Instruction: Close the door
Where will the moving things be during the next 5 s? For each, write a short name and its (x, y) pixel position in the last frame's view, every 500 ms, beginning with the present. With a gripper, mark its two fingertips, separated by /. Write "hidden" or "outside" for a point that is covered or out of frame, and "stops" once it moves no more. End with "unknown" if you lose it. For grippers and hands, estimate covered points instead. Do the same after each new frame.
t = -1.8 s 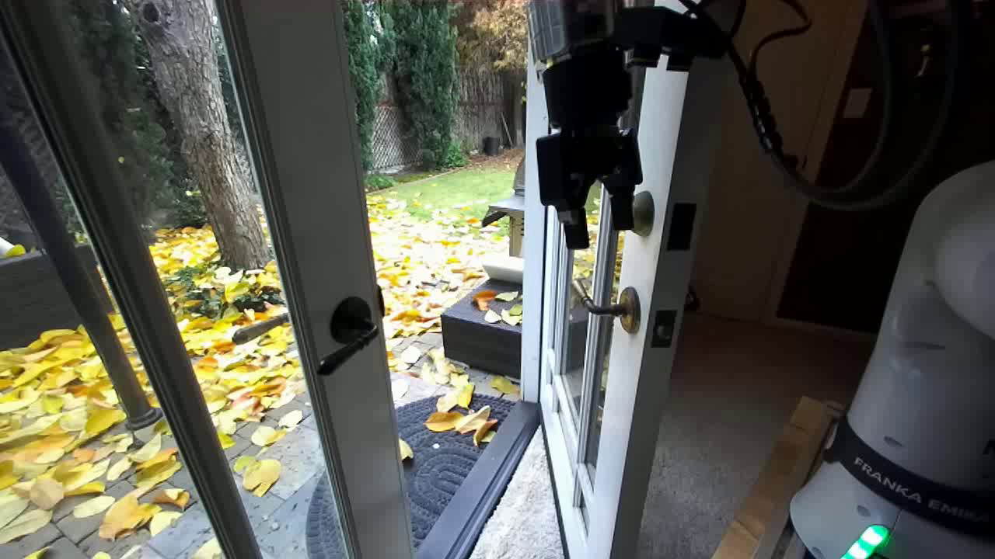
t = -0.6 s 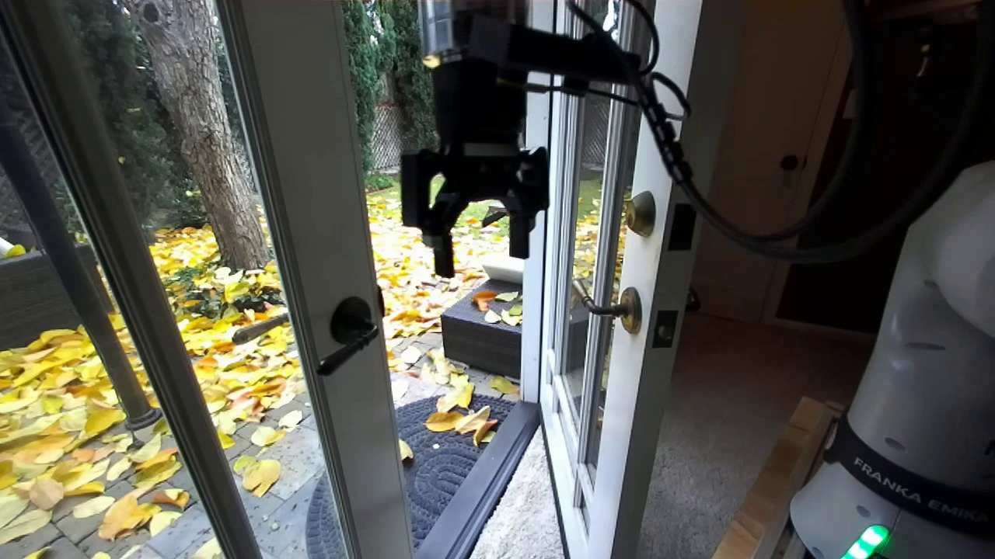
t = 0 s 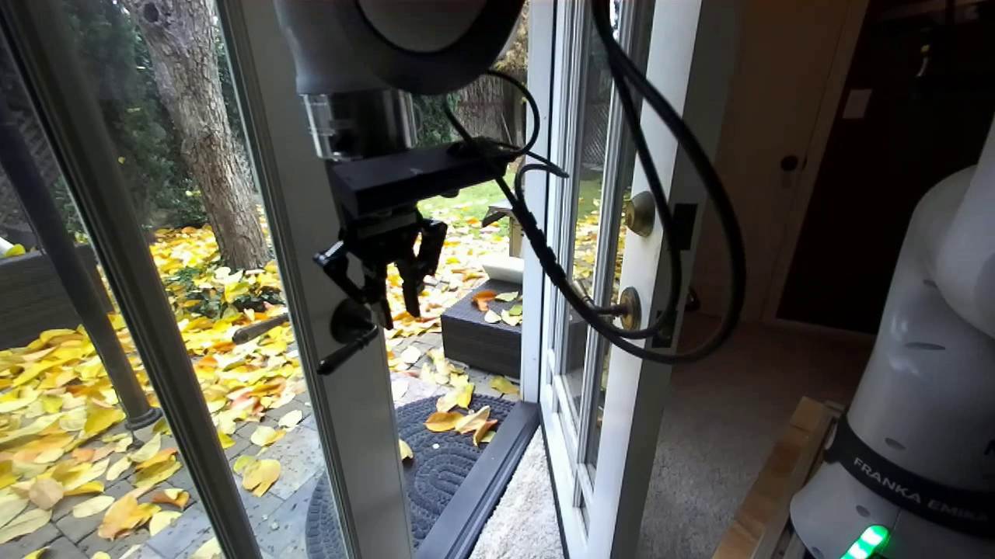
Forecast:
black two-finger gripper: (386, 326)/(415, 315) (365, 334)/(396, 320) (344, 342)/(376, 326) (336, 345)/(368, 327) (340, 344)/(370, 326) (342, 344)/(370, 326) (342, 345)/(370, 326) (343, 345)/(371, 326) (343, 344)/(371, 326) (330, 334)/(361, 322) (329, 325)/(366, 324)

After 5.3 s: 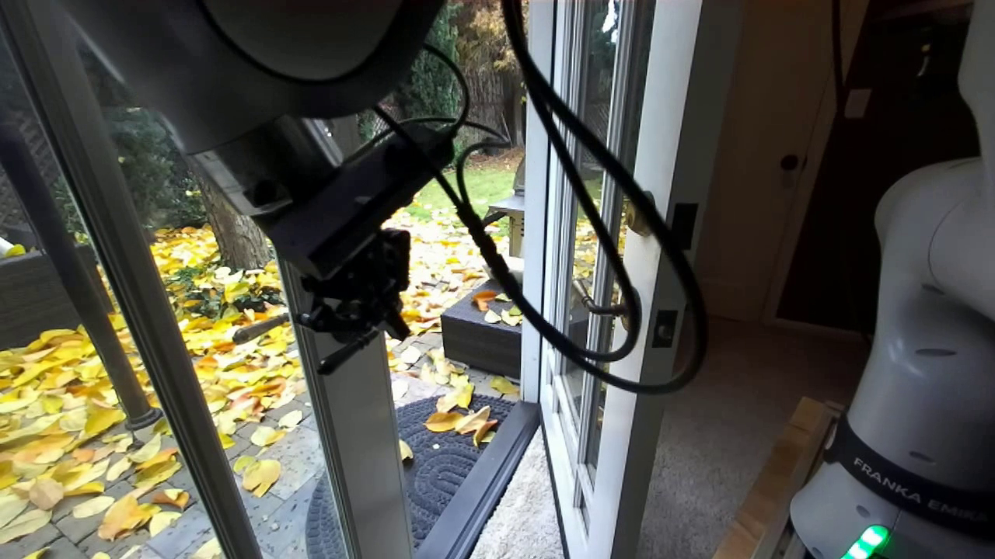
white glass-paned door with deadbolt: (616, 264) (616, 264) (616, 264) (617, 264) (618, 264) (619, 264) (609, 264) (584, 266) (545, 267) (505, 266) (486, 266)
black two-finger gripper: (358, 339)/(403, 335) (502, 306)/(522, 314) (635, 262)/(633, 248) (714, 211)/(707, 195) (784, 160)/(775, 144) (805, 126)/(790, 117) (756, 121)/(739, 122) (679, 117)/(666, 118) (583, 115)/(584, 111) (511, 120)/(526, 110) (488, 121)/(504, 109)

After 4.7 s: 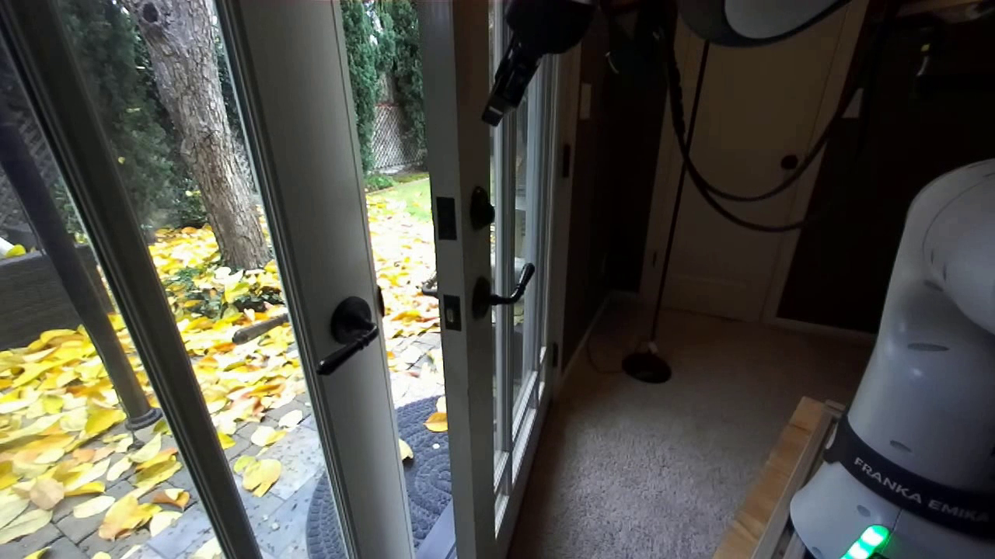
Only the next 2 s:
black two-finger gripper: (488, 123)/(505, 110) (488, 120)/(504, 109) (487, 120)/(502, 109) (463, 101)/(481, 94) (440, 82)/(460, 79)

